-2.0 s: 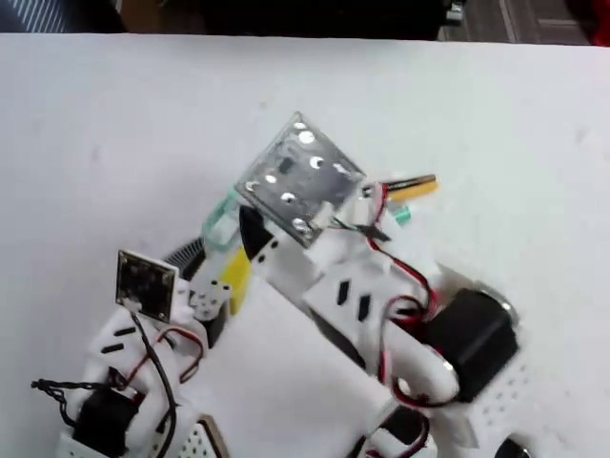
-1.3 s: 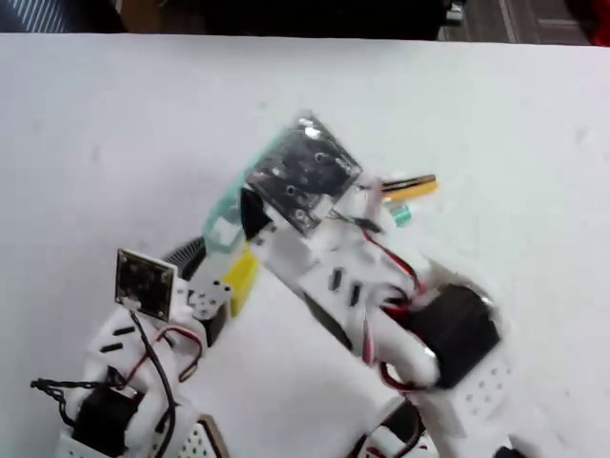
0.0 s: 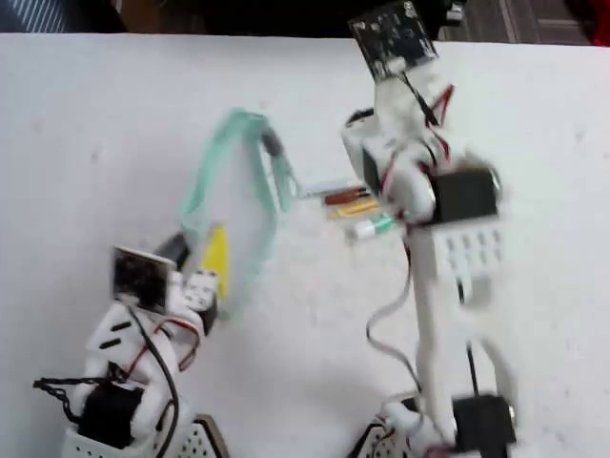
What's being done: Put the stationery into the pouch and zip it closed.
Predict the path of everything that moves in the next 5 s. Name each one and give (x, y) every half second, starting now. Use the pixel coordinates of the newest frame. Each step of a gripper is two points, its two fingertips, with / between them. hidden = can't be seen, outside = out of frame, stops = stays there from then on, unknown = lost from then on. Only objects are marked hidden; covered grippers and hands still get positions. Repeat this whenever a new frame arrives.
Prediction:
clear zip pouch with mint trim: (234, 212) (166, 209) (166, 209) (213, 218) (259, 227) (274, 232) (278, 235) (277, 235) (275, 235) (273, 236) (252, 230)
white pen: (347, 184) hidden hidden hidden hidden hidden hidden (360, 156) hidden hidden hidden
dark pen with red cap: (380, 189) (380, 189) (380, 189) (384, 196) (387, 203) (388, 204) (388, 204) (388, 204) hidden hidden hidden
orange pen: (383, 200) (383, 200) (383, 200) (383, 210) (383, 219) (383, 221) (383, 221) (383, 221) hidden hidden hidden
left gripper: (198, 224)/(222, 224) (130, 219)/(149, 214) (130, 219)/(149, 214) (176, 226)/(197, 224) (223, 233)/(245, 235) (239, 236)/(260, 239) (245, 238)/(266, 241) (245, 237)/(269, 243) (243, 237)/(269, 244) (241, 236)/(270, 246) (219, 232)/(247, 239)
right gripper: (347, 124)/(383, 118) (301, 198)/(324, 172) (315, 198)/(322, 181) (339, 154)/(349, 141) (363, 110)/(377, 100) (373, 85)/(390, 75) (361, 101)/(384, 89) (322, 144)/(352, 127) (282, 145)/(316, 124) (243, 146)/(280, 121) (250, 159)/(284, 132)

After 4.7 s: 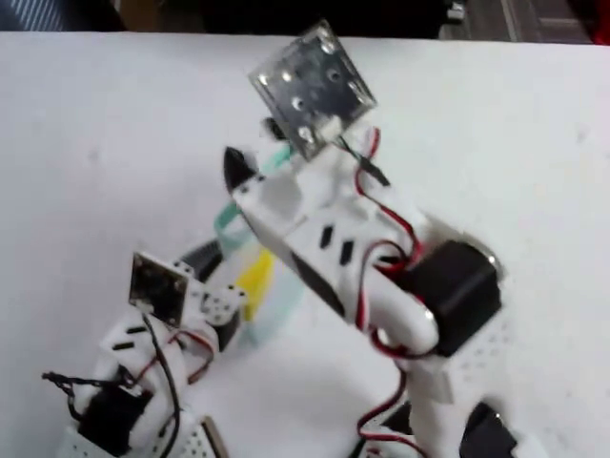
clear zip pouch with mint trim: (272, 236) (239, 227) (207, 218) (174, 209) (181, 209) (198, 211) (233, 215) (235, 216) stops
dark pen with red cap: hidden hidden hidden (390, 204) (391, 204) hidden hidden hidden (385, 184) (339, 203) (322, 183)
left gripper: (240, 236)/(270, 246) (205, 229)/(232, 234) (170, 222)/(194, 222) (135, 216)/(156, 210) (142, 214)/(164, 209) (161, 215)/(183, 213) (201, 221)/(223, 221) stops
right gripper: (227, 146)/(266, 120) (265, 167)/(296, 140) (303, 189)/(326, 160) (341, 210)/(356, 179) (346, 207)/(356, 186) (348, 190)/(358, 176) (348, 147)/(365, 136) (356, 154)/(382, 140) (356, 158)/(389, 144) (314, 190)/(340, 176) (297, 169)/(325, 155)

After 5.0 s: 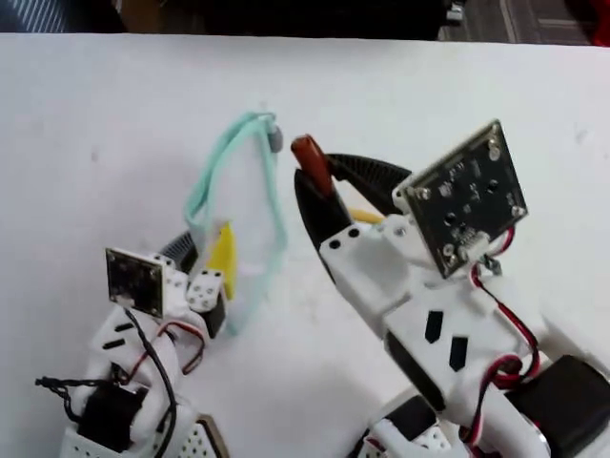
clear zip pouch with mint trim: (237, 218) (247, 224) (251, 227) (251, 228) (251, 229) (251, 229) (247, 227) (227, 221) (209, 218) stops
dark pen with red cap: (322, 183) (298, 155) hidden hidden hidden hidden hidden (234, 255) (219, 250) stops
left gripper: (204, 222)/(228, 221) (216, 228)/(252, 232) (221, 231)/(261, 237) (221, 231)/(261, 237) (221, 231)/(261, 237) (221, 231)/(261, 237) (215, 230)/(255, 235) (188, 225)/(223, 226) (170, 224)/(198, 222) stops
right gripper: (297, 169)/(325, 155) (273, 140)/(301, 125) (253, 134)/(289, 114) (237, 145)/(285, 115) (220, 156)/(281, 116) (273, 138)/(334, 103) (350, 143)/(398, 126) (330, 197)/(367, 169) (323, 224)/(353, 190) (334, 230)/(354, 196) (346, 223)/(358, 201)

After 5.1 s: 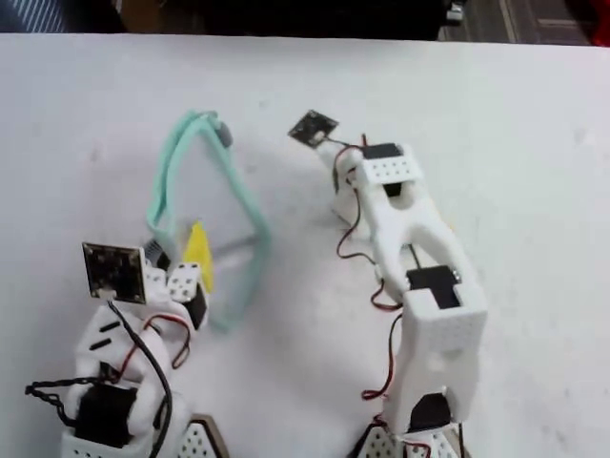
clear zip pouch with mint trim: (209, 218) (229, 220) (249, 223) (262, 227) (274, 231) (274, 231) (278, 234) (284, 239) (285, 240) stops
dark pen with red cap: (219, 250) (233, 255) (247, 260) hidden hidden hidden hidden hidden hidden hidden hidden
orange pen: hidden hidden hidden hidden (397, 230) (391, 139) (388, 140) (369, 185) (287, 164) (257, 173) hidden
left gripper: (170, 224)/(198, 222) (193, 228)/(221, 227) (217, 231)/(243, 232) (230, 234)/(255, 237) (240, 238)/(265, 241) (240, 238)/(265, 240) (243, 243)/(276, 250) (248, 250)/(292, 266) (249, 250)/(294, 271) (249, 250)/(293, 276) (249, 250)/(288, 282)
right gripper: (349, 220)/(359, 202) (350, 220)/(360, 203) (351, 220)/(360, 203) (352, 213)/(362, 199) (354, 205)/(364, 193) (359, 121)/(376, 110) (352, 123)/(375, 109) (326, 166)/(353, 147) (254, 145)/(281, 130) (229, 155)/(255, 142) (221, 194)/(269, 143)

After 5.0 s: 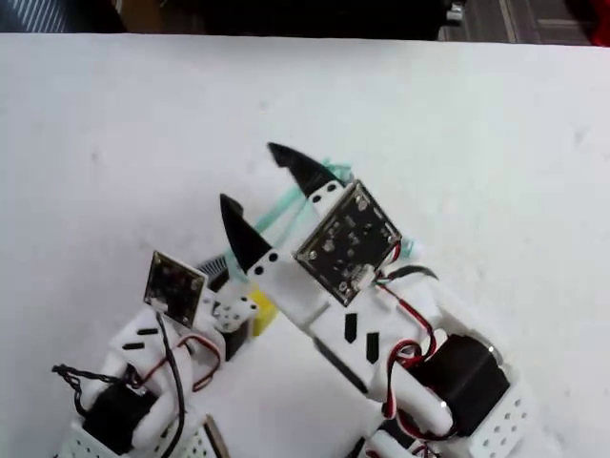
clear zip pouch with mint trim: (288, 242) (276, 239) (271, 237) (216, 223) (203, 220) (254, 229) (302, 250) (315, 264) (309, 261) (311, 257) (311, 255)
orange pen: hidden (257, 279) (248, 269) (211, 252) (202, 248) (242, 260) (287, 283) (300, 299) hidden hidden hidden
green and white glue stick: (382, 239) hidden (382, 239) hidden hidden hidden hidden (348, 153) (295, 160) (273, 195) (276, 203)
left gripper: (249, 250)/(288, 282) (238, 249)/(271, 256) (233, 246)/(258, 251) (183, 233)/(212, 231) (172, 228)/(201, 225) (220, 239)/(251, 238) (263, 256)/(295, 263) (278, 271)/(317, 290) (271, 270)/(314, 290) (274, 269)/(317, 307) (274, 266)/(313, 297)
right gripper: (221, 194)/(269, 143) (347, 118)/(400, 93) (386, 202)/(427, 181) (368, 240)/(387, 212) (363, 244)/(373, 221) (380, 210)/(395, 193) (369, 172)/(398, 151) (316, 142)/(350, 119) (259, 156)/(292, 126) (239, 186)/(272, 162) (248, 196)/(276, 177)

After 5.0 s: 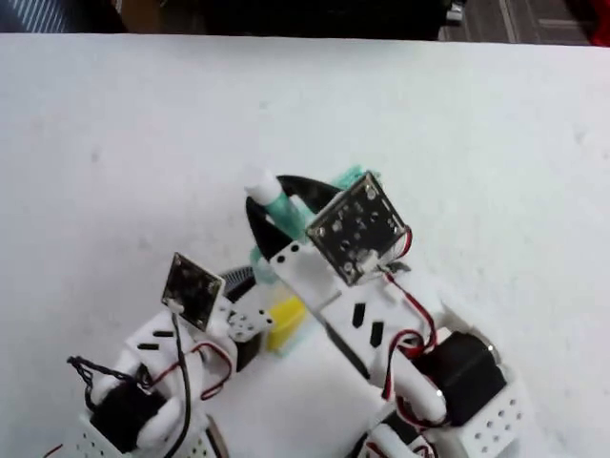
clear zip pouch with mint trim: (311, 255) (311, 255) (307, 252) (305, 253) (316, 247) (327, 241) (332, 239) (330, 231) (331, 224) (332, 218) (334, 214)
green and white glue stick: (276, 203) (299, 215) hidden hidden hidden hidden hidden hidden hidden hidden hidden
left gripper: (274, 266)/(313, 297) (274, 266)/(313, 294) (270, 263)/(307, 283) (265, 260)/(289, 271) (275, 251)/(292, 273) (284, 243)/(296, 275) (289, 239)/(297, 277) (286, 238)/(297, 273) (275, 240)/(294, 273) (250, 247)/(287, 277) (235, 251)/(283, 280)
right gripper: (248, 196)/(276, 177) (273, 201)/(299, 185) (300, 189)/(364, 142) (295, 194)/(349, 152) (298, 198)/(354, 164) (302, 203)/(360, 176) (311, 210)/(362, 187) (317, 208)/(349, 190) (321, 205)/(340, 191) (320, 201)/(336, 188) (319, 198)/(334, 186)

